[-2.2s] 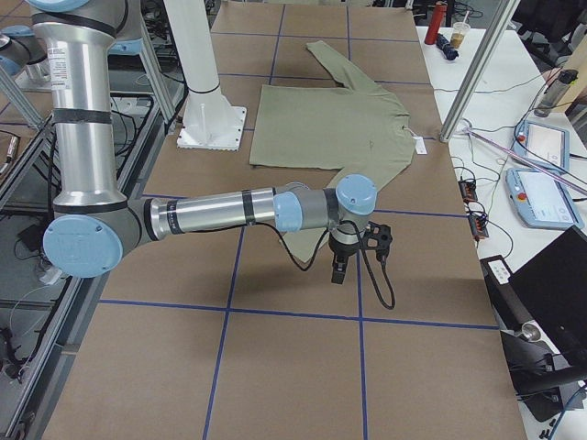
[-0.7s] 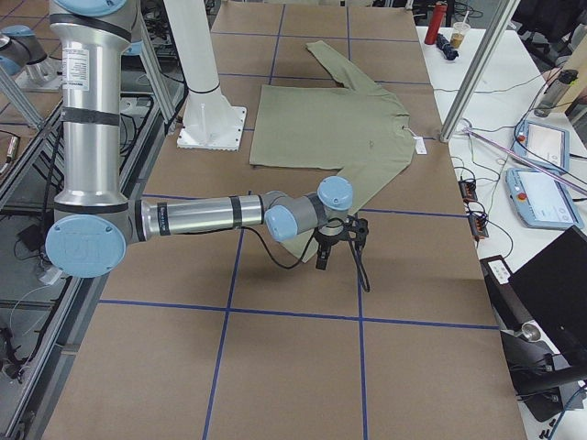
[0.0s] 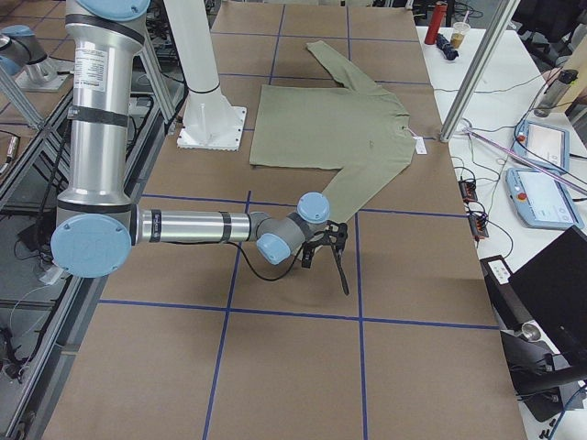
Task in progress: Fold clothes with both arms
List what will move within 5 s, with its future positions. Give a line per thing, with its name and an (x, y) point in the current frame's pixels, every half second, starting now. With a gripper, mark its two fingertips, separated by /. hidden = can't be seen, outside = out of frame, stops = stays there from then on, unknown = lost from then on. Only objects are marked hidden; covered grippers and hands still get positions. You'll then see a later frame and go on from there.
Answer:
olive green long-sleeve shirt: (334, 136) (334, 136) (334, 135) (334, 134) (334, 132) (334, 128) (335, 124) stops
robot's left gripper: outside/(342, 7) outside/(342, 6) outside/(342, 6) outside/(342, 6) outside/(342, 6) outside/(343, 5) outside/(343, 5) outside/(343, 7) (341, 13)/(337, 20) (335, 21)/(332, 27) (327, 25)/(324, 31)
robot's right gripper: (312, 237)/(308, 262) (308, 239)/(303, 261) (308, 247)/(304, 263) (306, 253)/(306, 254) (317, 217)/(317, 218) (337, 138)/(336, 139) (341, 89)/(340, 90) (336, 75)/(336, 76) (339, 74)/(336, 80) (342, 70)/(334, 86) (350, 93)/(340, 110)

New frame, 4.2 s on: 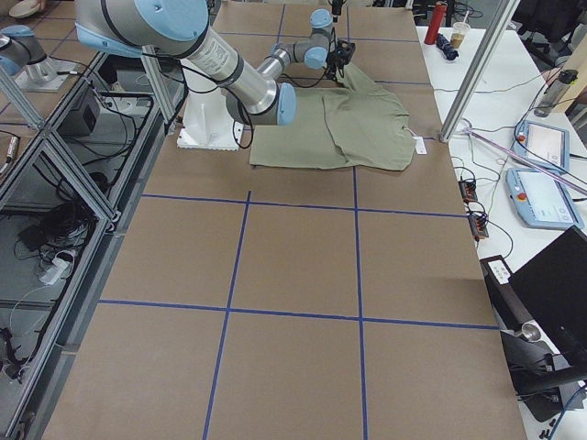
robot's left gripper: (338, 16)/(334, 23) (334, 23)/(330, 29) (324, 26)/(322, 32) (319, 29)/(318, 33) (321, 31)/(320, 37) (322, 38)/(321, 43) (321, 40)/(320, 45) stops
robot's right gripper: (340, 71)/(336, 81) (343, 76)/(335, 93) (354, 103)/(344, 120) (360, 136)/(352, 155) (359, 152)/(352, 172) stops

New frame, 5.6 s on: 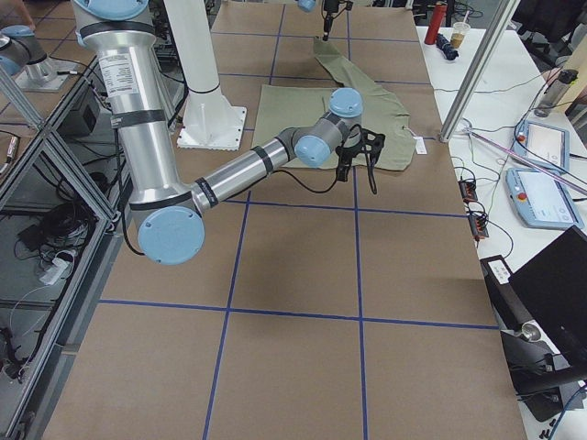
robot's left gripper: (328, 44)/(328, 44) (339, 80)/(339, 80) (336, 124)/(337, 124) (326, 143)/(329, 146) (326, 125)/(332, 129) (318, 96)/(322, 100) (304, 84)/(307, 88) stops
robot's right gripper: (352, 161)/(343, 184) (348, 182)/(341, 207) (343, 196)/(336, 220) (341, 199)/(334, 224) (341, 191)/(333, 215) (321, 164)/(310, 182) (281, 143)/(267, 159) (257, 148)/(243, 162) (256, 155)/(244, 166) (256, 159)/(248, 166) (252, 161)/(252, 161)

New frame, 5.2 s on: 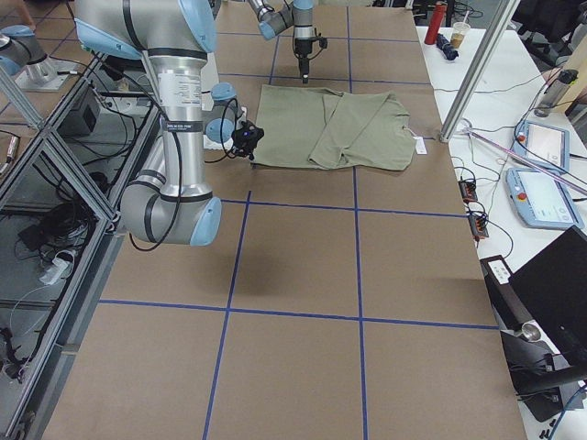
olive green long-sleeve shirt: (331, 129) (332, 129) (332, 129) (333, 128) (333, 128) (333, 128) (331, 127) (330, 126) (330, 125) (339, 125) (348, 125)
robot's left gripper: (302, 81)/(305, 85) (291, 80)/(294, 85) (272, 83)/(277, 89) (264, 85)/(269, 93) (263, 84)/(267, 91) (263, 87)/(265, 90) (259, 86)/(259, 86) (249, 78)/(249, 78) (265, 67)/(266, 67) (299, 66)/(299, 66) (327, 66)/(328, 66)
robot's right gripper: (252, 159)/(252, 160) (253, 153)/(253, 153) (253, 150)/(252, 150) (252, 149)/(252, 149) (252, 149)/(252, 149) (252, 149)/(252, 149) (252, 150)/(251, 150) (245, 146)/(245, 147) (261, 135)/(260, 135) (299, 126)/(299, 126) (335, 139)/(335, 139)

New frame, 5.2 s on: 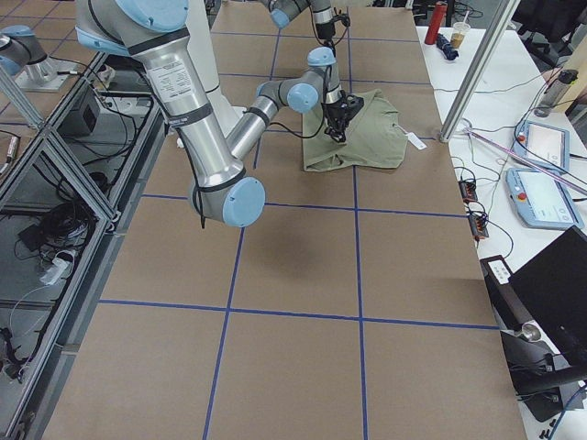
robot's left gripper: (336, 69)/(336, 69) (357, 76)/(357, 76) (366, 81)/(366, 82) (371, 80)/(371, 80) (376, 75)/(376, 75) (376, 74)/(377, 76) (375, 71)/(378, 75) (370, 71)/(372, 75) stops
robot's right gripper: (346, 142)/(346, 142) (378, 145)/(378, 146) (393, 150)/(393, 150) (393, 161)/(393, 161) (390, 164)/(390, 164) (392, 159)/(389, 163) (382, 147)/(375, 157) (348, 159)/(337, 170) (338, 161)/(326, 172) stops

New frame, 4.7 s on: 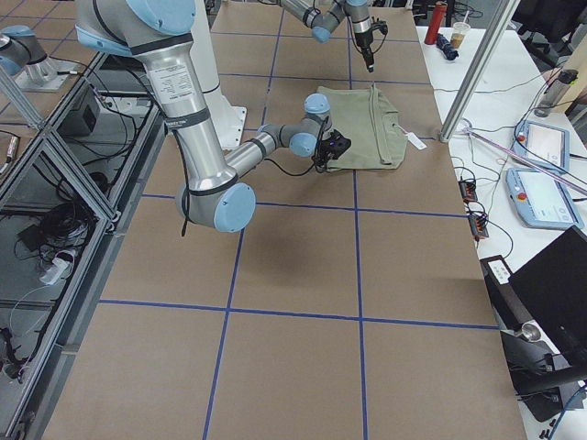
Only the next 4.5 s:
olive green long-sleeve shirt: (361, 129) (361, 129) (349, 136) (330, 147) (311, 152) (292, 157) (281, 159) stops
robot's left gripper: (368, 69)/(370, 73) (368, 69)/(370, 72) (367, 69)/(369, 72) (355, 74)/(355, 76) (335, 73)/(336, 75) (322, 78)/(326, 82) (297, 96)/(302, 101) (292, 105)/(297, 110) (291, 108)/(294, 112) (296, 109)/(296, 109)
robot's right gripper: (335, 159)/(325, 168) (331, 162)/(328, 164) (318, 161)/(317, 162) (275, 162)/(274, 163) (236, 160)/(235, 161) (215, 160)/(214, 161) (240, 151)/(227, 160) (278, 145)/(260, 158) (284, 142)/(266, 156) (285, 141)/(267, 155)

